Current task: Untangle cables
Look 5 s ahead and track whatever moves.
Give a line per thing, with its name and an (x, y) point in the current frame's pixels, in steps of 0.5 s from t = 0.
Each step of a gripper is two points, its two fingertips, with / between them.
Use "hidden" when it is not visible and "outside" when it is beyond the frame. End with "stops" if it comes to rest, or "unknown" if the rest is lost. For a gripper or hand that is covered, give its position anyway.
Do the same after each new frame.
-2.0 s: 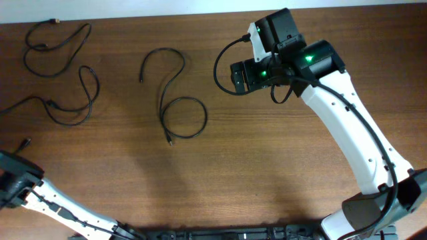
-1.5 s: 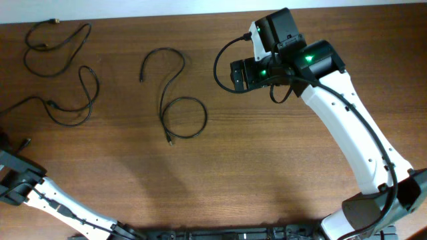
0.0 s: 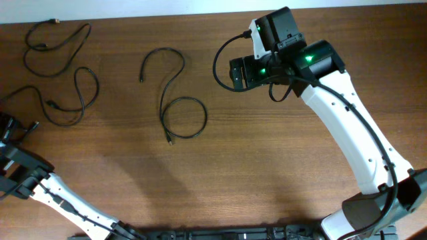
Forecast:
long black cable: (53, 103) (52, 104) (56, 104) (56, 104) (55, 105) (51, 108) (47, 110) stops
black cable with round loop: (173, 97) (173, 97) (173, 97) (173, 97) (173, 97) (173, 97) (173, 97) (173, 97) (180, 103) (179, 97) (165, 81)
robot's left gripper: (22, 142)/(28, 131) (49, 97)/(55, 84) (64, 96)/(68, 92) (83, 86)/(98, 77) (67, 98)/(79, 90) (72, 107)/(75, 105) (65, 75)/(86, 59) (168, 78)/(192, 80) (181, 95)/(196, 106) (176, 94)/(189, 100) (161, 84)/(161, 84)
robot's right gripper: (232, 74)/(266, 67) (231, 73)/(265, 66) (232, 75)/(266, 68) (232, 74)/(266, 67) (232, 74)/(266, 67) (232, 74)/(266, 67) (231, 72)/(265, 65) (303, 58)/(337, 70) stops

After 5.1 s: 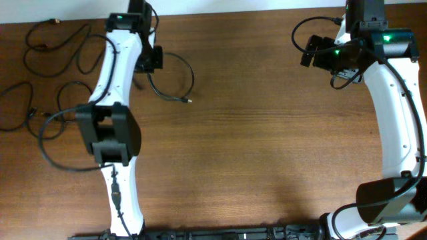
black cable with round loop: (162, 77) (80, 107) (17, 135) (27, 156) (31, 157) (33, 153) stops
robot's left gripper: (151, 72)/(151, 72) (64, 71)/(64, 71) outside outside outside (0, 180)/(5, 168) outside/(3, 158) (7, 174)/(7, 174) outside (112, 84)/(140, 72) (113, 84)/(144, 74)
robot's right gripper: (303, 58)/(337, 70) (303, 58)/(337, 70) (303, 58)/(337, 70) (303, 58)/(337, 70) (303, 58)/(337, 70) (303, 58)/(337, 70) (303, 58)/(337, 70) (303, 58)/(337, 70) (303, 58)/(337, 70) (303, 56)/(337, 68) (315, 89)/(354, 100)

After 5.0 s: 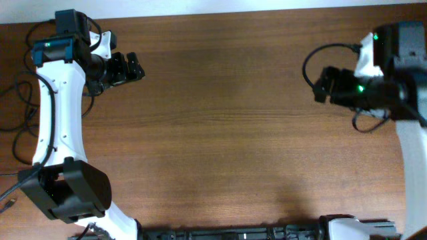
robot's left gripper: (113, 84)/(144, 74) (113, 84)/(143, 75) (113, 84)/(143, 74) (113, 85)/(143, 75) (113, 84)/(143, 75) (113, 84)/(143, 75) (113, 84)/(143, 75) (112, 91)/(143, 81) (112, 124)/(145, 116) (131, 137)/(167, 150) (116, 131)/(155, 136)
robot's right gripper: (315, 89)/(354, 100) (324, 137)/(366, 144) (320, 108)/(361, 112) (302, 133)/(337, 129) (301, 130)/(335, 125) (307, 131)/(343, 129) stops

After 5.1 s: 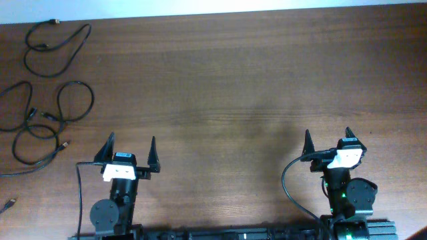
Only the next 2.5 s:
robot's left gripper: (114, 133)/(152, 136) (107, 143)/(142, 139) stops

